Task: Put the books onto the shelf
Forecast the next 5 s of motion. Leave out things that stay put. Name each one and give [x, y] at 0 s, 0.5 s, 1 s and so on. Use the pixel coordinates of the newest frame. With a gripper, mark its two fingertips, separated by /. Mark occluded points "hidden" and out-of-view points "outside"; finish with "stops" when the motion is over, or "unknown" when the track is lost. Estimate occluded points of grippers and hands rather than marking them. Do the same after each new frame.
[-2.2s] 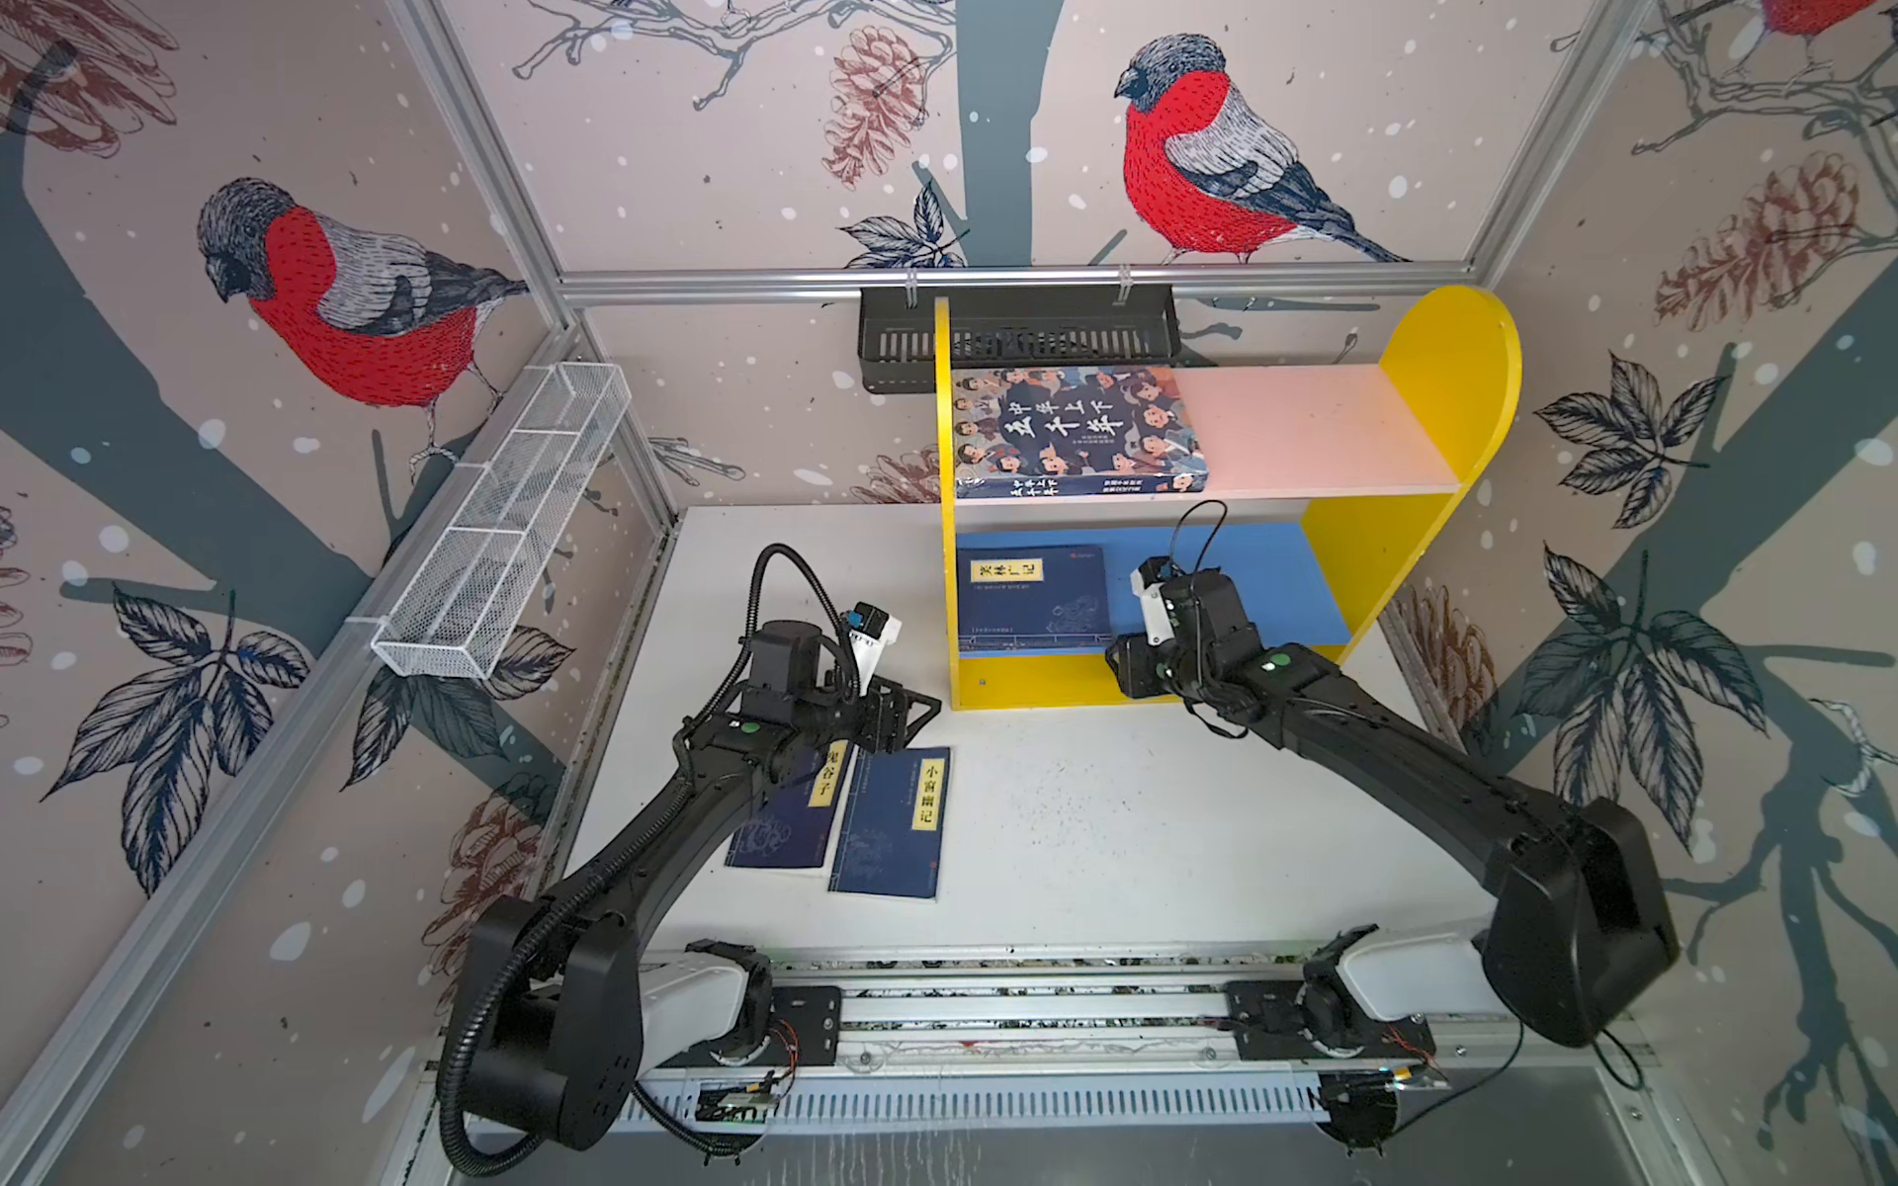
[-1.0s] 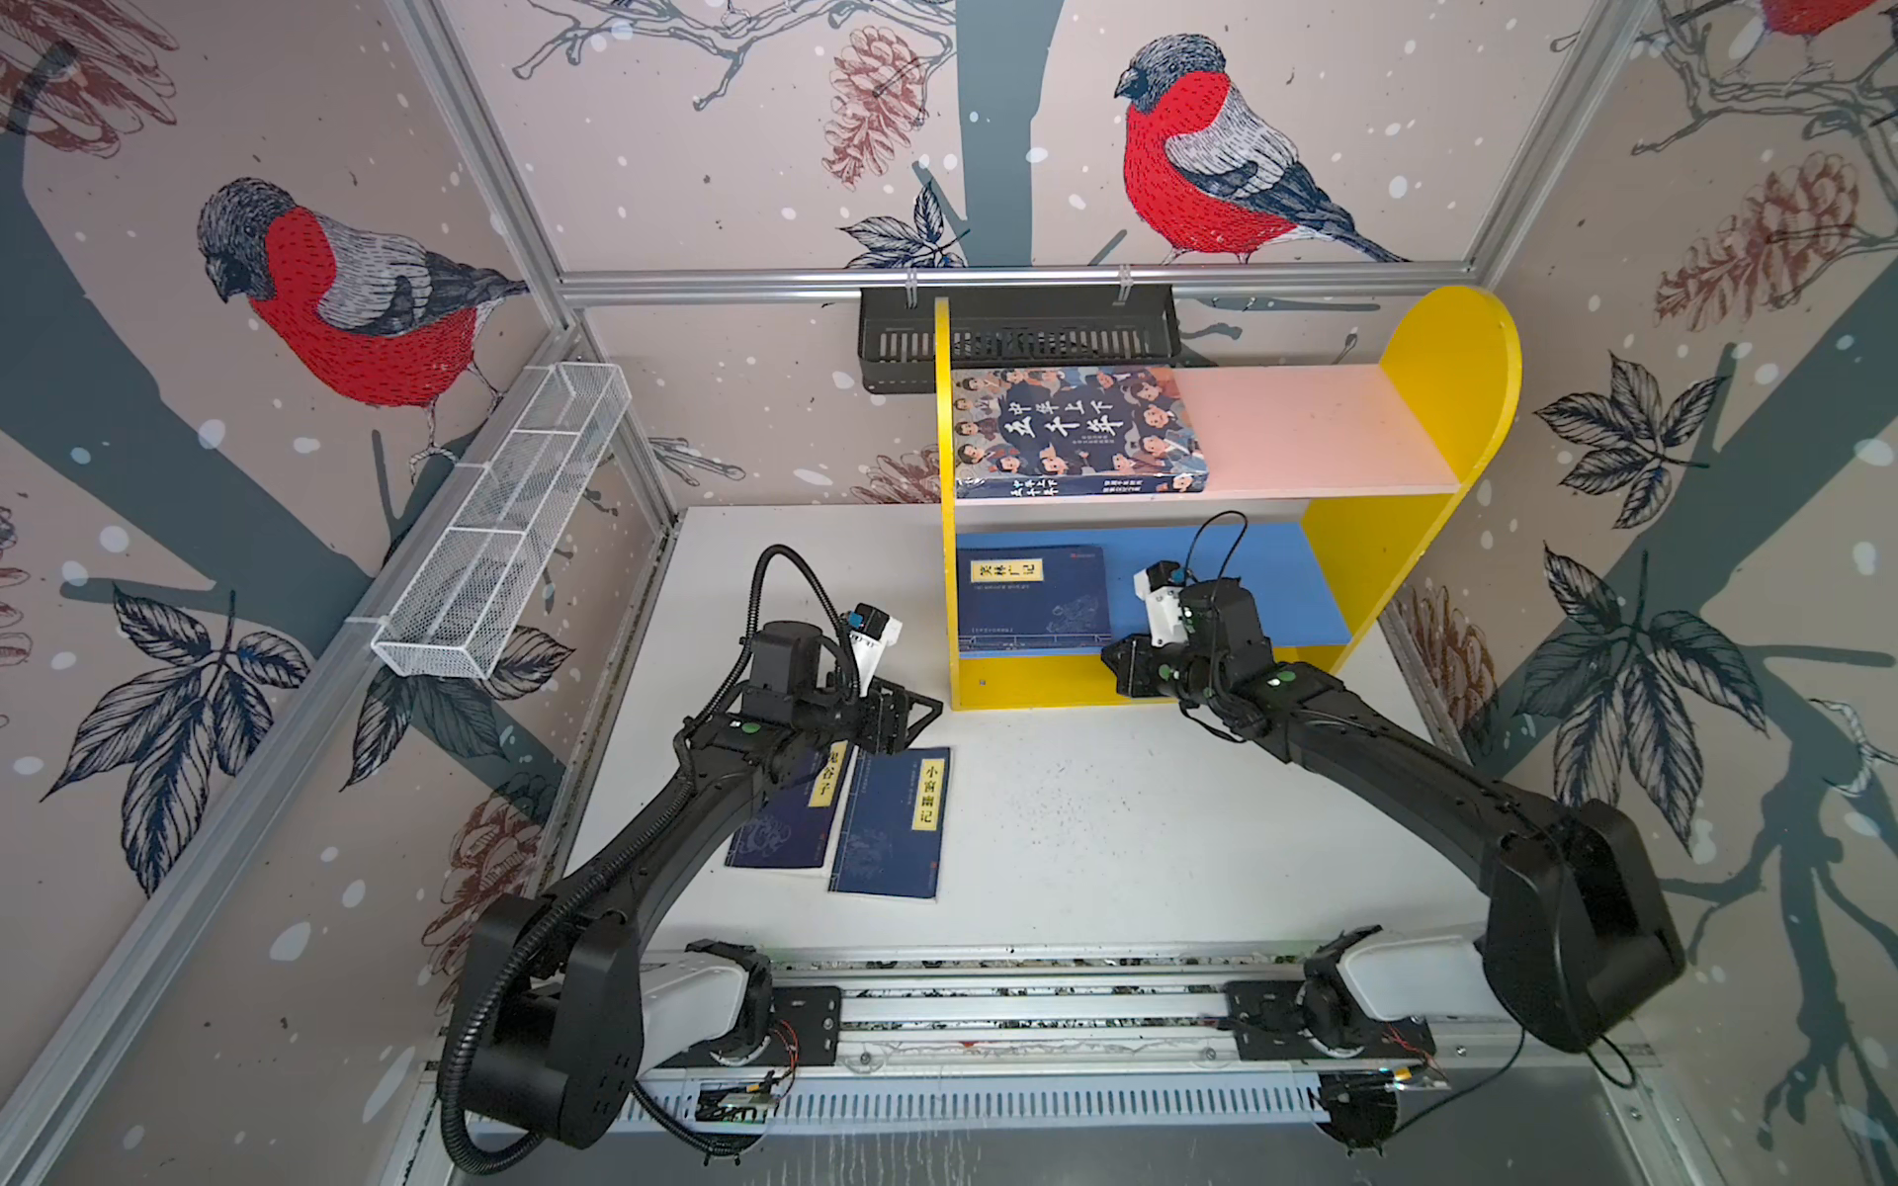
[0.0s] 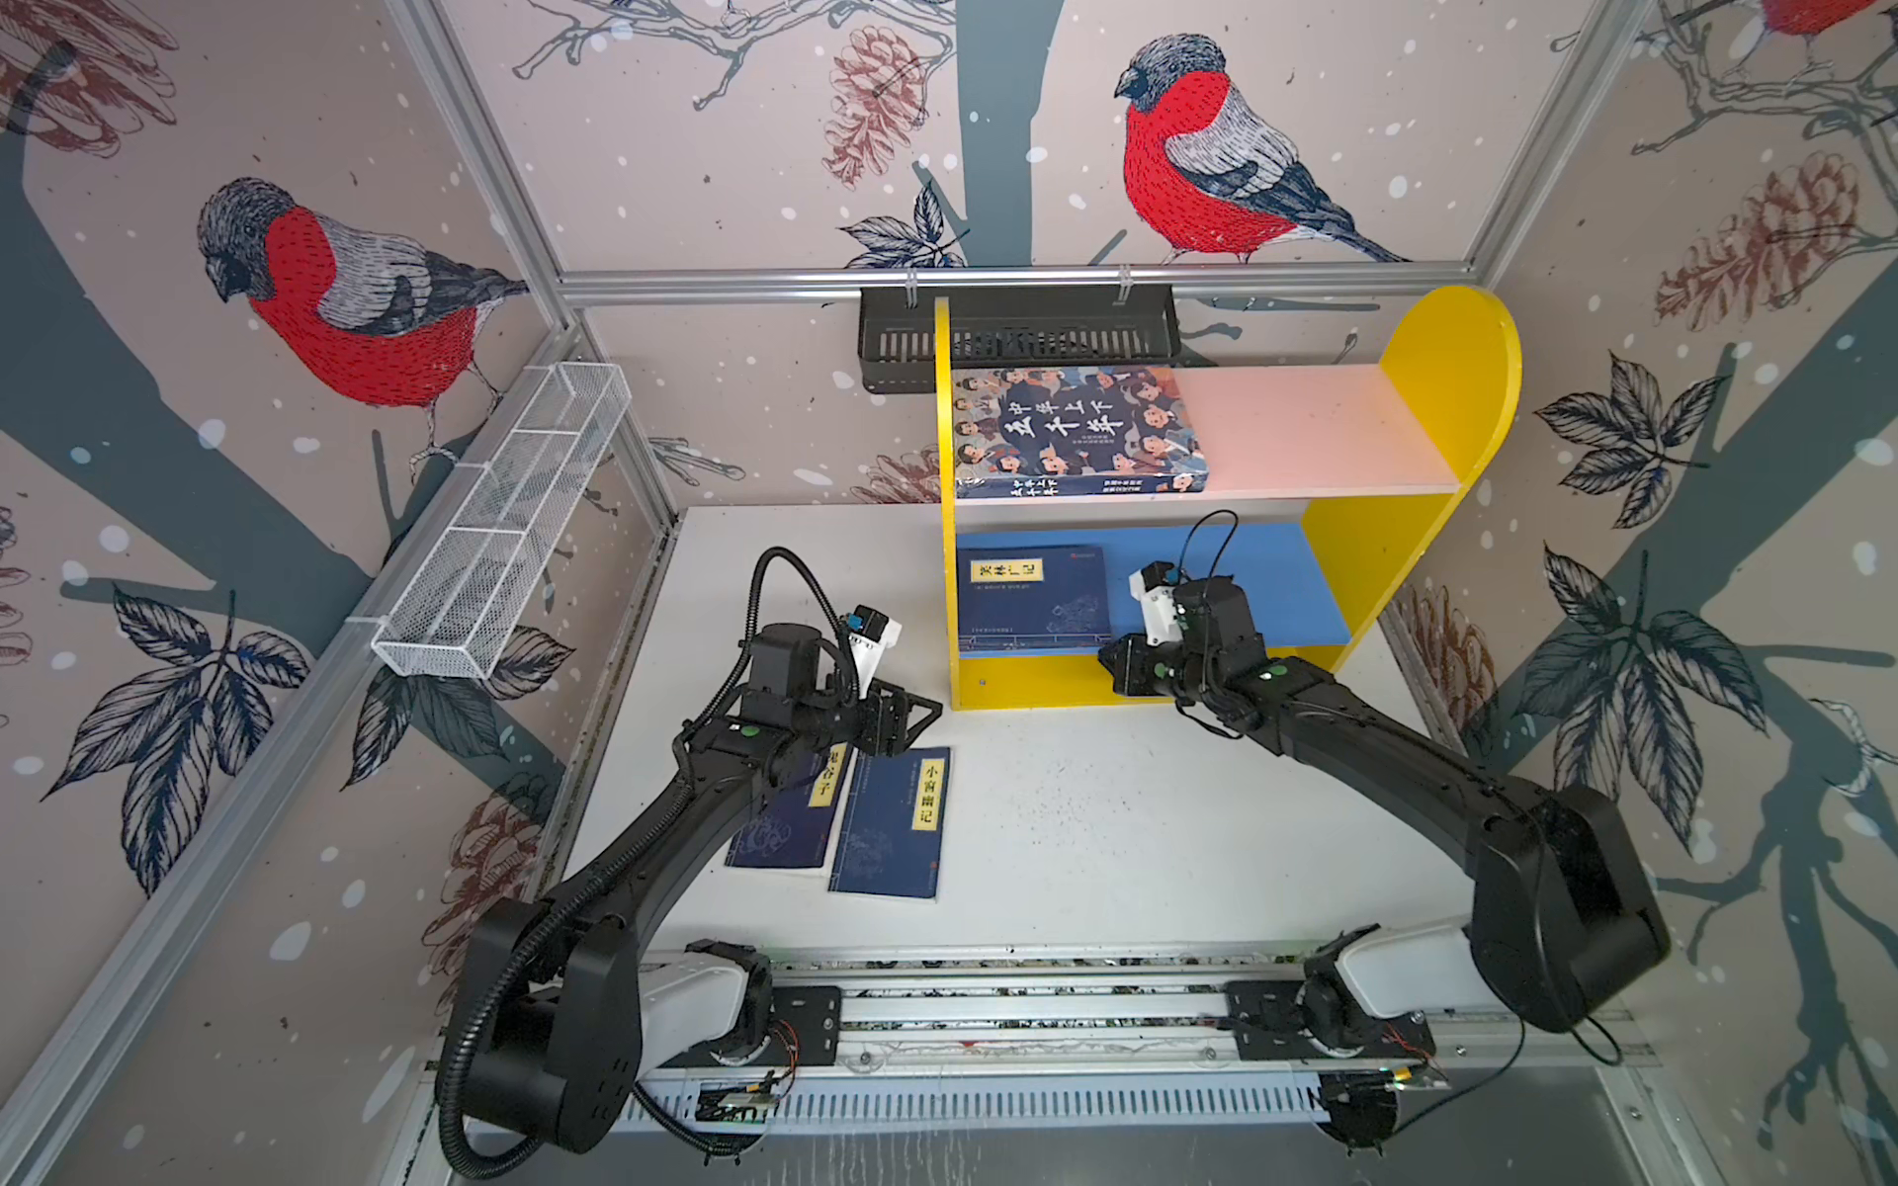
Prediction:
blue book with yellow label: [893, 821] [893, 821] [893, 821] [893, 821] [893, 821] [893, 821] [897, 820] [904, 818] [911, 816] [928, 814] [951, 811]
robot's left gripper: [905, 694]/[940, 709] [905, 694]/[940, 710] [904, 695]/[940, 711] [904, 695]/[940, 711] [894, 703]/[932, 708] [859, 746]/[898, 735] [858, 738]/[897, 728] [859, 736]/[897, 726] [861, 736]/[899, 726] [866, 742]/[903, 731] [891, 767]/[921, 753]
robot's right gripper: [1099, 656]/[1104, 656] [1098, 653]/[1103, 653] [1095, 652]/[1100, 652] [1097, 659]/[1104, 659] [1068, 762]/[1092, 762] [942, 801]/[970, 802] [926, 807]/[955, 806] [933, 818]/[952, 817] [940, 816]/[942, 816] [1010, 805]/[1012, 806] [1061, 796]/[1090, 799]

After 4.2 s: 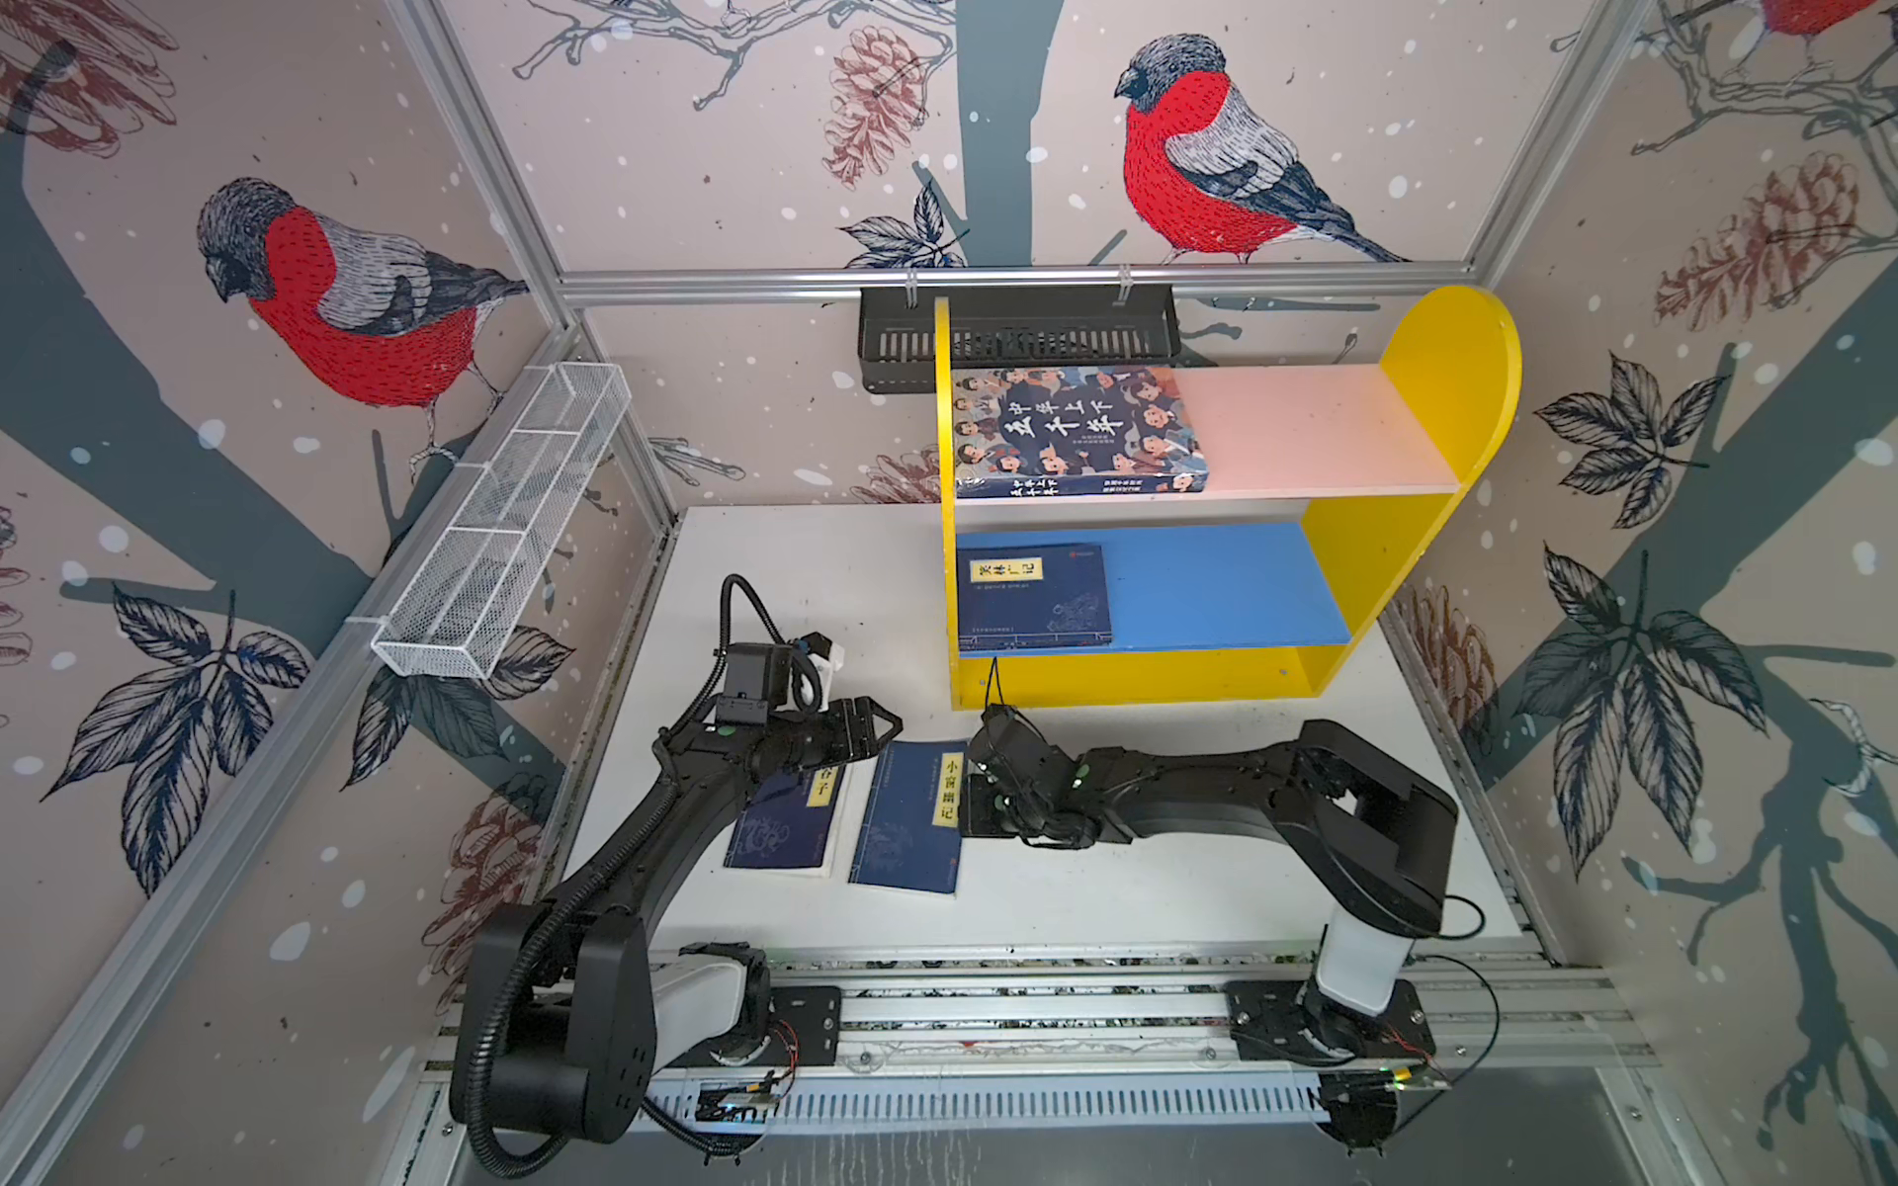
blue book with yellow label: [914, 815] [937, 812] [961, 809] [985, 806] [985, 806] [991, 806] [998, 801] [996, 792] [985, 798] [978, 799] [983, 779]
robot's left gripper: [862, 735]/[900, 725] [878, 759]/[911, 745] [905, 778]/[934, 767] [917, 798]/[947, 790] [929, 798]/[957, 791] [949, 813]/[975, 807] [945, 801]/[975, 796] [904, 765]/[939, 760] [935, 775]/[949, 768] [946, 754]/[948, 753] [948, 734]/[950, 733]
robot's right gripper: [961, 812]/[963, 812] [1034, 799]/[1056, 800] [1052, 796]/[1081, 801] [1034, 804]/[1063, 809] [1032, 809]/[1061, 814] [1025, 808]/[1049, 813] [1032, 805]/[1036, 806] [1038, 778]/[1041, 779] [1021, 792]/[1022, 792] [1021, 771]/[1036, 771] [1076, 775]/[1095, 782]

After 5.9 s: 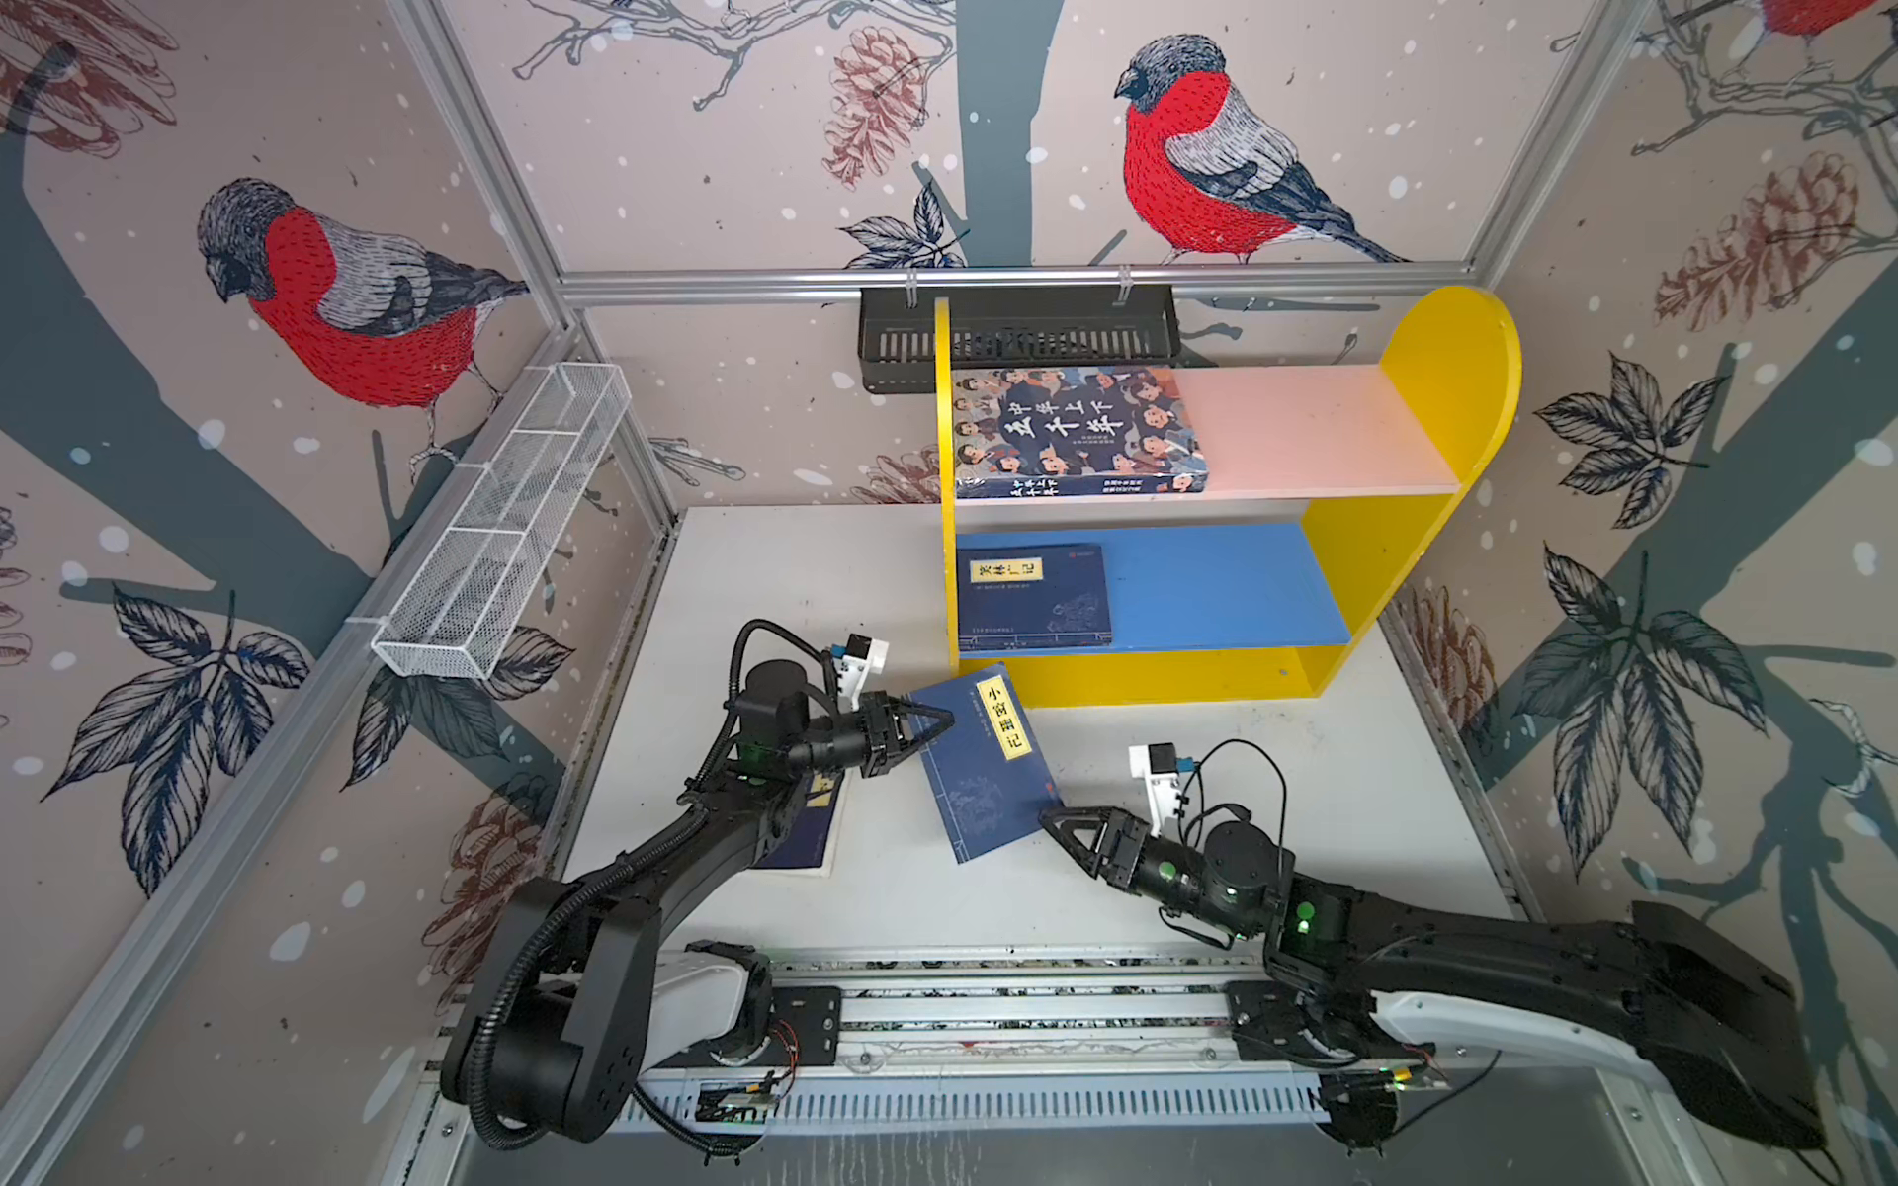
blue book with yellow label: [985, 765] [985, 759] [989, 745] [993, 735] [993, 736] [993, 738] [1047, 733] [1047, 786] [1027, 783] [1016, 764] [1005, 732]
robot's left gripper: [950, 721]/[952, 719] [951, 715]/[952, 713] [953, 702]/[955, 699] [955, 696]/[956, 693] [954, 700]/[954, 698] [948, 711]/[954, 698] [942, 716]/[953, 726] [953, 738]/[959, 749] [977, 773]/[977, 774] [972, 757]/[972, 758] [959, 739]/[960, 739]
robot's right gripper: [1042, 815]/[1061, 825] [1034, 817]/[1054, 828] [1054, 820]/[1072, 836] [1024, 791]/[1040, 807] [1021, 768]/[1026, 775] [1028, 764]/[1029, 765] [1099, 748]/[1100, 747] [1099, 787]/[1099, 785] [1075, 781]/[1075, 780] [1084, 755]/[1087, 749] [1109, 778]/[1112, 774]

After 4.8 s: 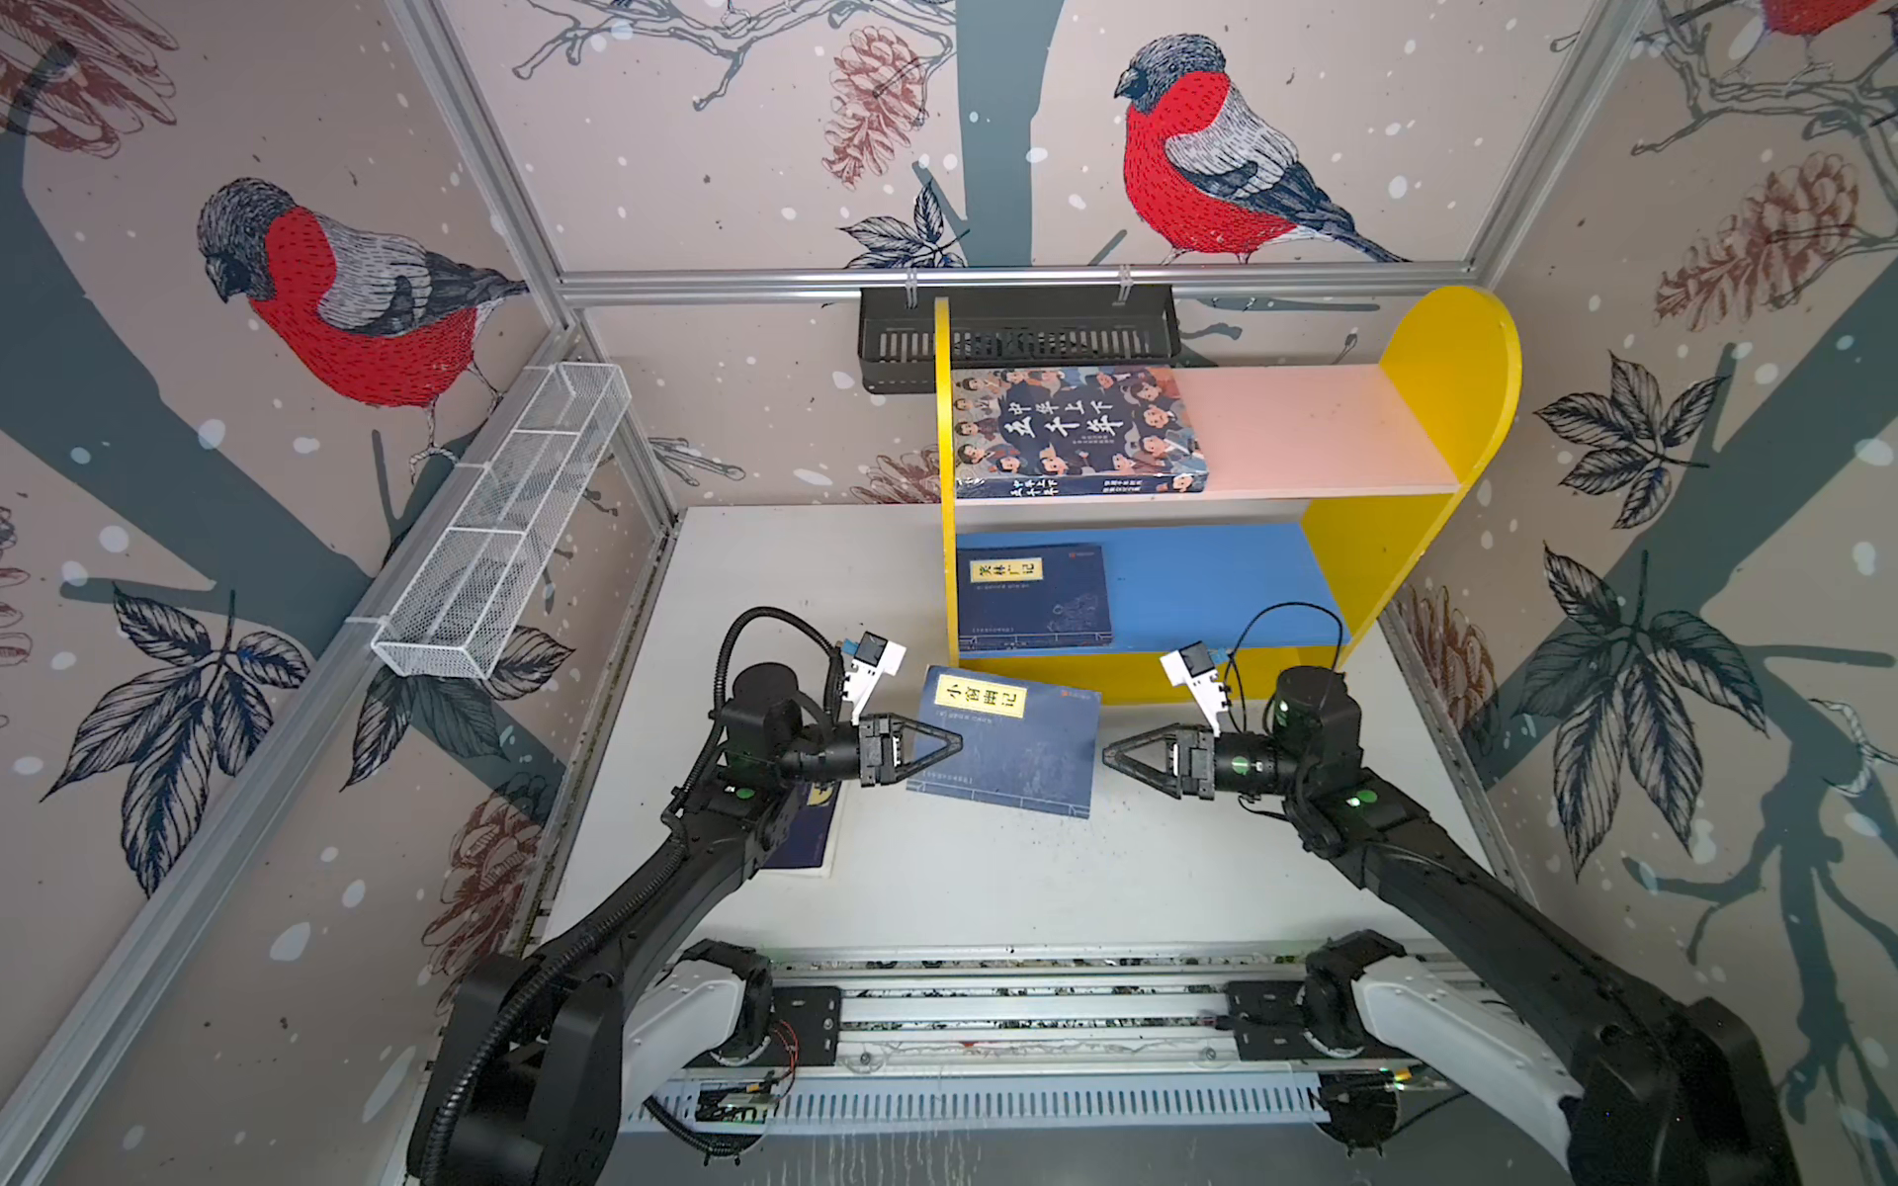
blue book with yellow label: [1005, 741] [1005, 719] [1005, 710] [1032, 680] [1091, 626] [1074, 602] [1049, 593] stops
robot's left gripper: [959, 742]/[960, 742] [960, 724]/[961, 723] [959, 718]/[959, 717] [956, 715]/[958, 713] [936, 707]/[952, 705] [932, 709]/[949, 710] [931, 709]/[949, 712] [931, 711]/[949, 714] [926, 707]/[946, 711] [909, 685]/[940, 695] [899, 673]/[936, 692]
robot's right gripper: [1105, 756]/[1110, 751] [1091, 783]/[1094, 780] [1069, 763]/[1071, 762] [1068, 748]/[1068, 748] [1142, 677]/[1143, 678] [1126, 637]/[1127, 638] [1099, 616]/[1099, 618] [1093, 619]/[1095, 621] [1078, 616]/[1095, 626] [1091, 615]/[1124, 629] [1109, 617]/[1141, 629]

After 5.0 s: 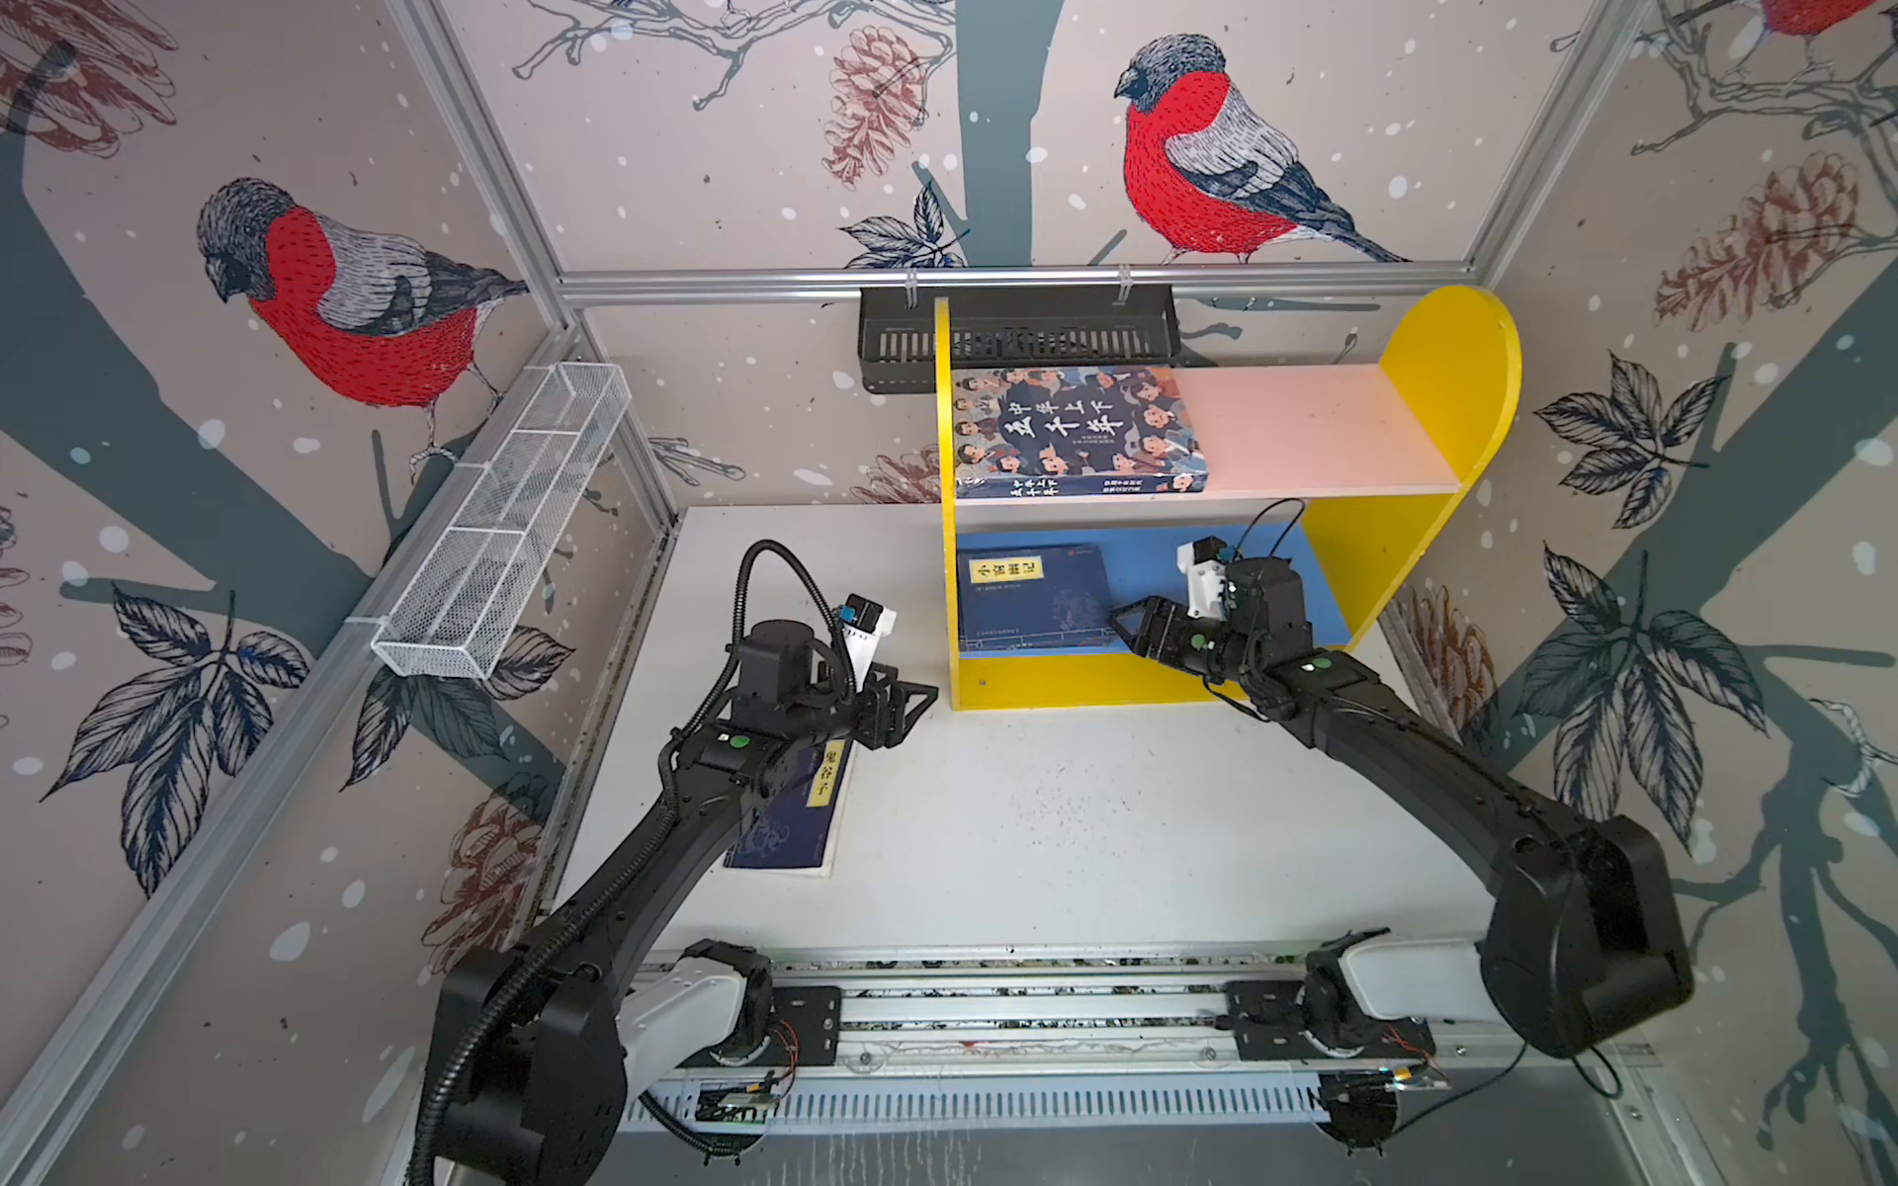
robot's left gripper: [899, 673]/[936, 692] [904, 669]/[936, 685] [908, 665]/[940, 680] [916, 658]/[946, 673] [922, 651]/[953, 674] [922, 634]/[965, 671] [919, 623]/[961, 654] stops
robot's right gripper: [1109, 617]/[1141, 629] [1090, 620]/[1117, 627] [1086, 621]/[1114, 627] [1084, 620]/[1115, 626] [1113, 633]/[1147, 642] [1124, 641]/[1160, 651] [1128, 643]/[1163, 653] [1121, 654]/[1154, 664] stops

